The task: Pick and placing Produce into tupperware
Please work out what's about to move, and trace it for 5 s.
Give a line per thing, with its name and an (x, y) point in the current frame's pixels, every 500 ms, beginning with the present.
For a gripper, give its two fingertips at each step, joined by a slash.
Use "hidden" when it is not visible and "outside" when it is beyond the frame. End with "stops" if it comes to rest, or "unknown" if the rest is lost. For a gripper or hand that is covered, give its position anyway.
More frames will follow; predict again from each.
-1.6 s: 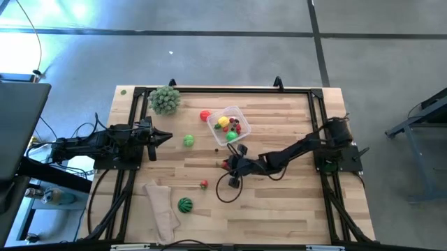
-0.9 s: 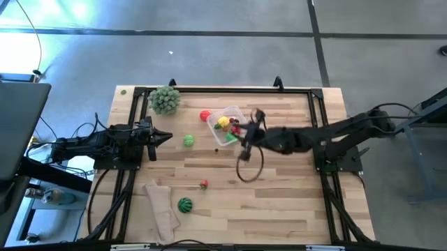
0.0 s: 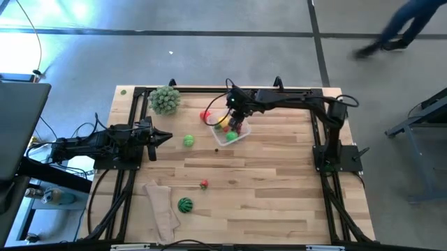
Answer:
robot's right gripper: (233, 116)/(235, 112) (234, 119)/(235, 115) (233, 119)/(235, 115) (233, 120)/(236, 115) (233, 121)/(235, 116) (231, 122)/(234, 118) (230, 125)/(232, 120) (230, 125)/(233, 119) (232, 121)/(235, 114) (253, 118)/(257, 110) (268, 139)/(271, 131)

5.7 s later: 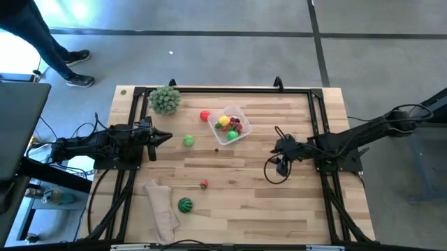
robot's left gripper: (173, 135)/(173, 136) (173, 135)/(173, 136) (173, 135)/(173, 136) (173, 135)/(173, 135) (173, 134)/(173, 135) (172, 134)/(172, 135) (168, 124)/(169, 130) (181, 129)/(184, 141) (185, 135)/(187, 148) (188, 130)/(190, 143) (188, 132)/(190, 145)
robot's right gripper: (268, 160)/(270, 153) (267, 138)/(268, 130) (281, 121)/(282, 117) stops

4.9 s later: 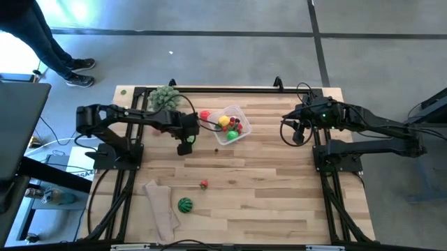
light green toy cabbage: (189, 141) hidden hidden hidden hidden (191, 139) (199, 132) (213, 125) (228, 119) (235, 114) (234, 114)
robot's left gripper: (188, 132)/(190, 145) (189, 133)/(191, 146) (190, 134)/(191, 146) (191, 136)/(192, 145) (191, 136)/(192, 145) (192, 138)/(193, 147) (200, 131)/(201, 140) (222, 111)/(223, 122) (241, 112)/(241, 122) (234, 112)/(236, 121) (233, 112)/(235, 120)

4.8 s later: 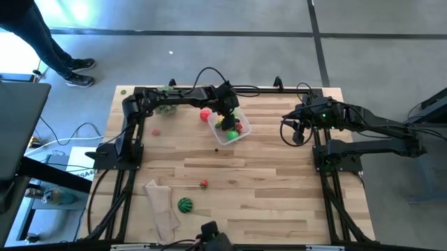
robot's left gripper: (232, 110)/(235, 119) (234, 112)/(236, 121) (234, 112)/(236, 121) (234, 112)/(236, 121) (234, 111)/(237, 122) (231, 114)/(234, 124) (223, 113)/(227, 123) (205, 118)/(208, 131) (199, 141)/(199, 154) (195, 172)/(192, 183) (202, 174)/(196, 185)

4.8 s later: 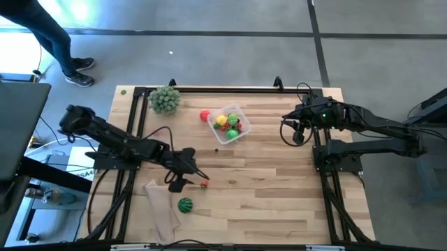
red toy strawberry: (204, 185) (204, 185) (204, 185) (204, 185) (204, 185) (204, 185) (204, 185) (205, 184) (212, 182) (227, 172) (235, 129)
robot's left gripper: (198, 172)/(194, 184) (205, 178)/(198, 188) (208, 180)/(201, 190) (209, 180)/(203, 189) (209, 180)/(203, 189) (209, 180)/(204, 189) (209, 181)/(206, 188) (210, 182)/(206, 188) (215, 181)/(212, 187) (230, 169)/(229, 176) (241, 129)/(240, 137)

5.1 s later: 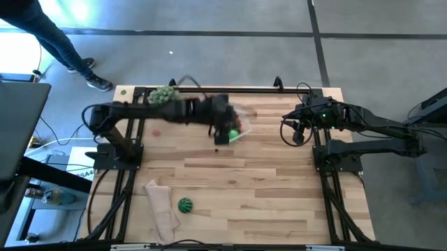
red toy strawberry: (237, 120) (226, 102) hidden hidden hidden hidden hidden (221, 132) stops
robot's left gripper: (238, 118)/(238, 126) (229, 110)/(230, 115) (222, 122)/(222, 127) (222, 127)/(222, 132) (222, 127)/(222, 132) (222, 126)/(223, 133) (221, 127)/(222, 134) (205, 132)/(207, 140) (197, 141)/(197, 150) (202, 144)/(201, 152) (208, 147)/(208, 155)

